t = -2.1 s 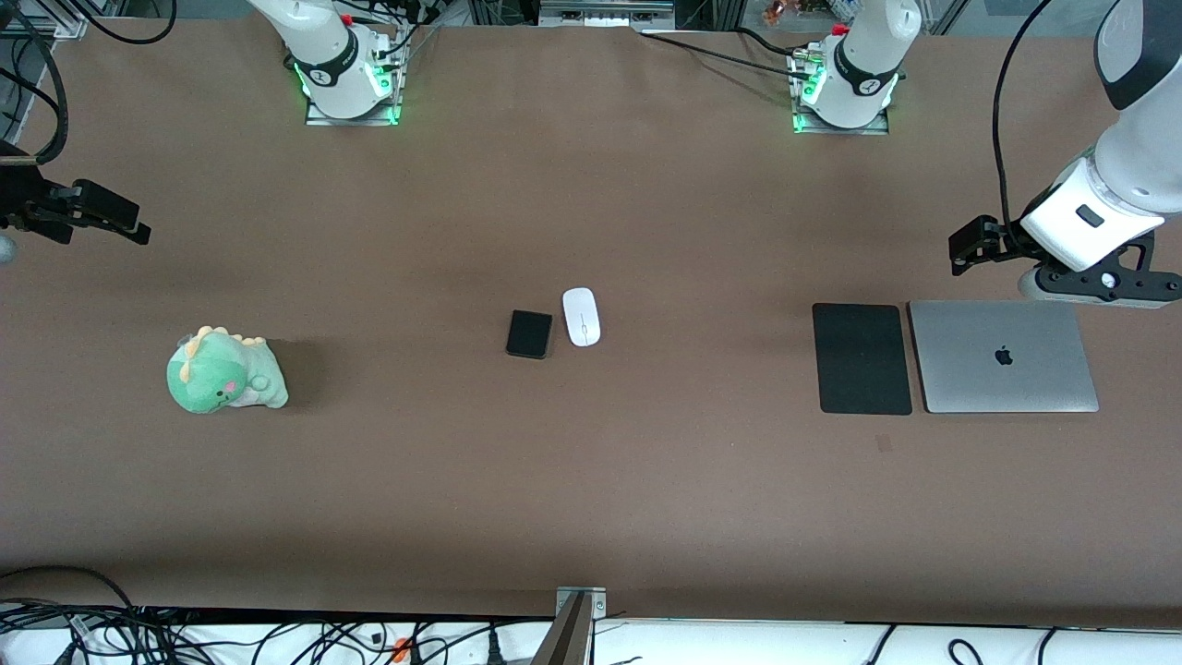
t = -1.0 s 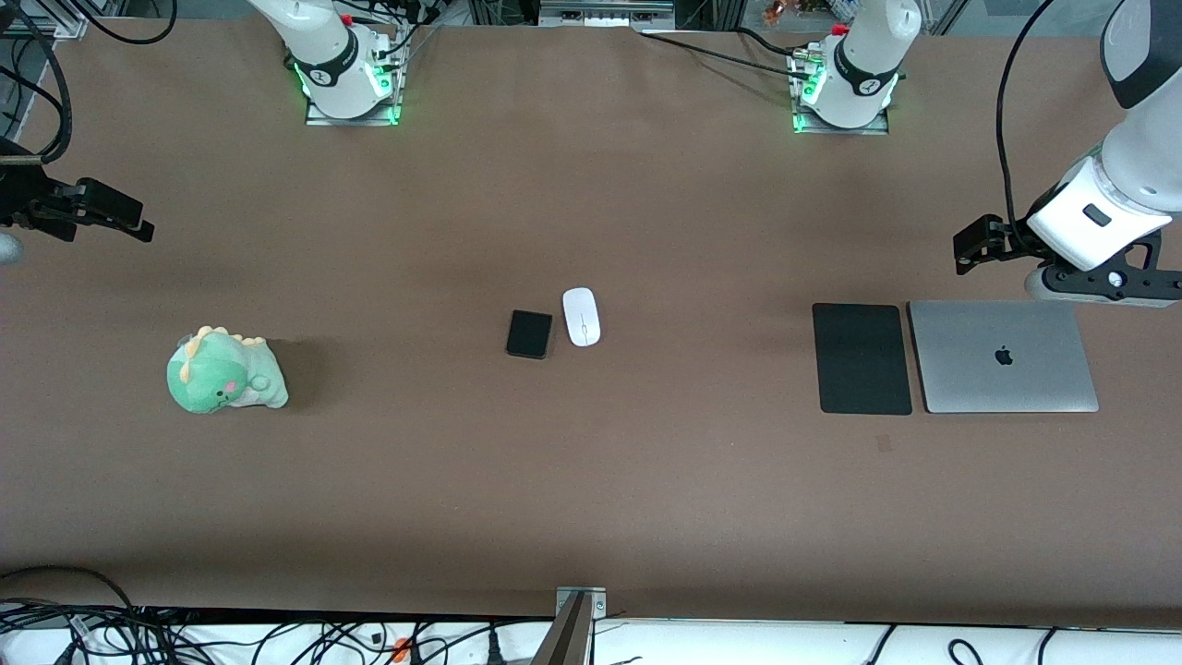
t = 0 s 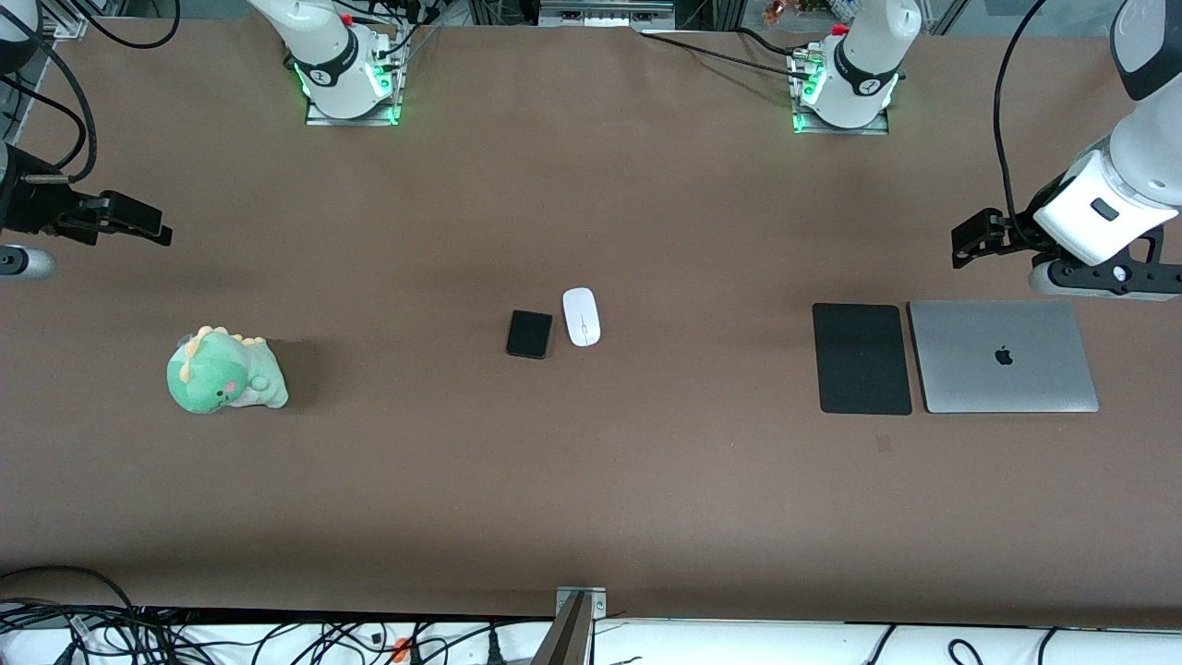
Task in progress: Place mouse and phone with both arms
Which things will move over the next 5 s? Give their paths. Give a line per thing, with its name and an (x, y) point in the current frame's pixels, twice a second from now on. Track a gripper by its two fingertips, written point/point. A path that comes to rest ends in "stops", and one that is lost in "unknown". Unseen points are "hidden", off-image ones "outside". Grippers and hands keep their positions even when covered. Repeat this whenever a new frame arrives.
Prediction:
robot's left gripper: (958, 260)/(1032, 265) (952, 258)/(1024, 262) (945, 254)/(1016, 257) (813, 260)/(877, 262) (628, 291)/(683, 284) (569, 303)/(617, 292) (555, 312)/(599, 297) (556, 315)/(598, 300) (562, 315)/(595, 304) (582, 340)/(612, 331) (668, 359)/(702, 355)
robot's right gripper: (100, 238)/(167, 239) (131, 247)/(197, 250) (160, 256)/(227, 261) (164, 258)/(230, 263) (163, 258)/(230, 263) (162, 257)/(228, 262) (162, 257)/(228, 263) (161, 256)/(227, 262) (159, 256)/(224, 262) (159, 256)/(225, 262) (191, 263)/(257, 271)

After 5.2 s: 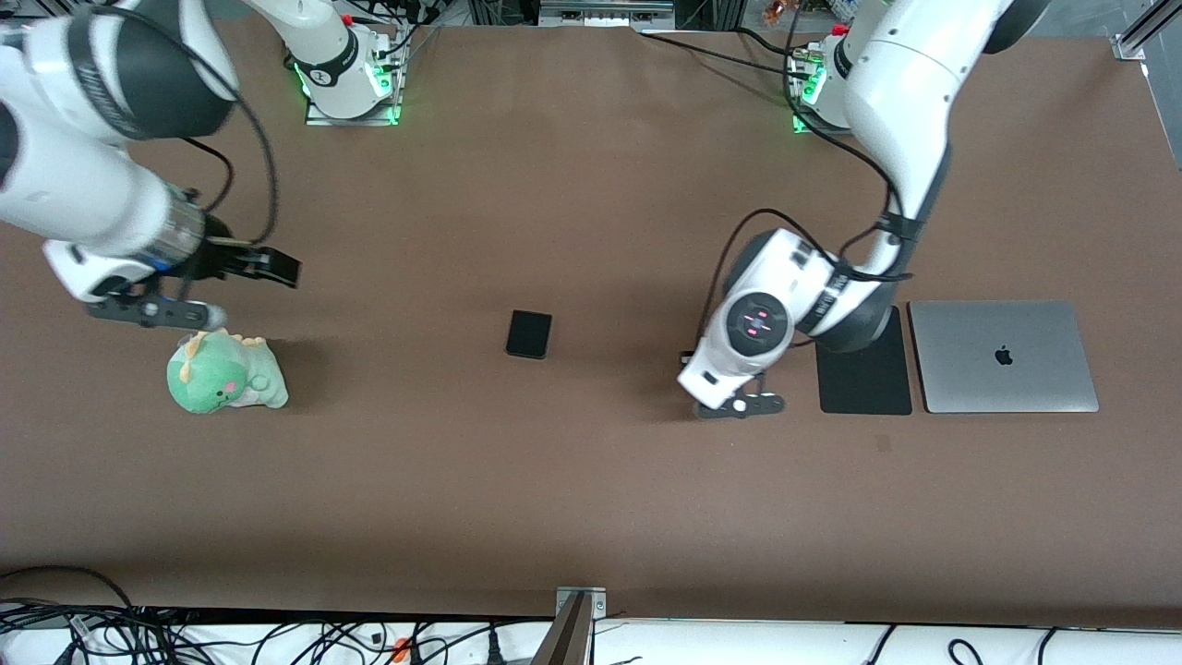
small black phone: (528, 334) (528, 334) (528, 334) (528, 334) (528, 334) (528, 334) (512, 344) (448, 374) (368, 385) (350, 384) (339, 382)
robot's left gripper: (705, 366)/(739, 363) (811, 366)/(845, 367) (843, 349)/(875, 353) (847, 346)/(886, 351) (867, 358)/(921, 363) (916, 336)/(983, 340) (955, 276)/(1030, 277) (963, 234)/(1042, 236) (984, 208)/(1063, 208) (977, 209)/(1054, 210) (977, 211)/(1053, 211)
robot's right gripper: (233, 275)/(298, 283) (368, 330)/(425, 340) (469, 348)/(519, 357) (505, 337)/(551, 348) (507, 339)/(553, 349) (500, 339)/(546, 348) (502, 343)/(540, 350) (420, 379)/(461, 381) (336, 396)/(378, 398) (314, 391)/(353, 390) (303, 391)/(352, 390)

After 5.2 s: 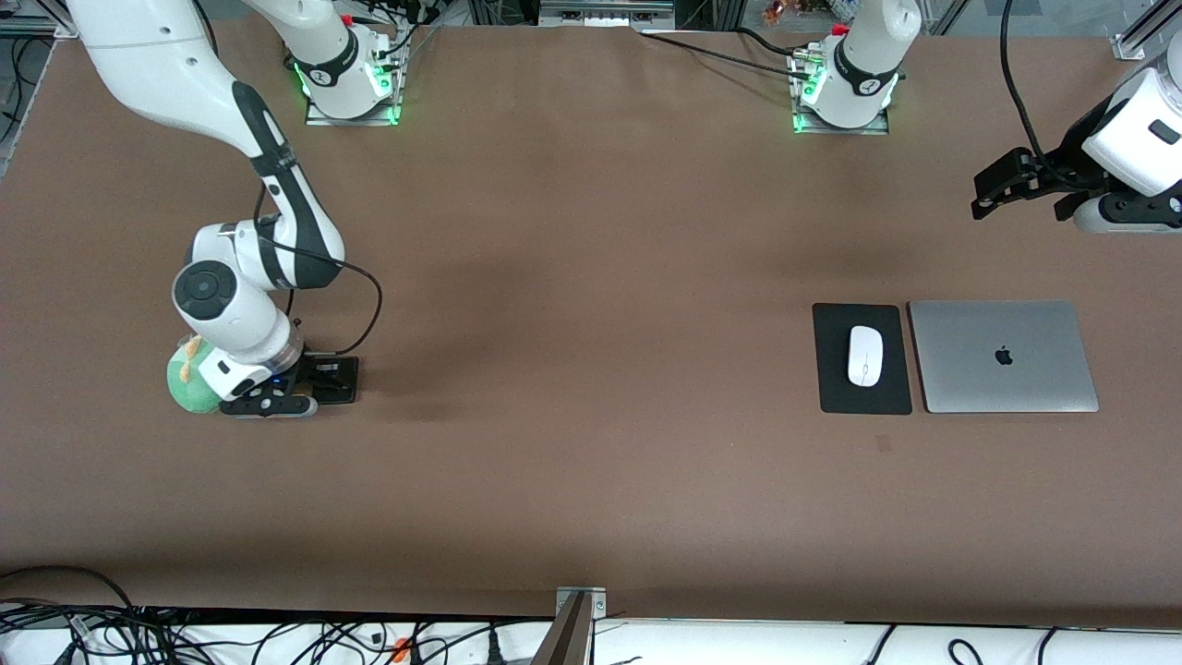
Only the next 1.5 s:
robot's right gripper: (290, 391)/(342, 390) (254, 363)/(310, 365) (192, 293)/(254, 297) (110, 234)/(179, 239)

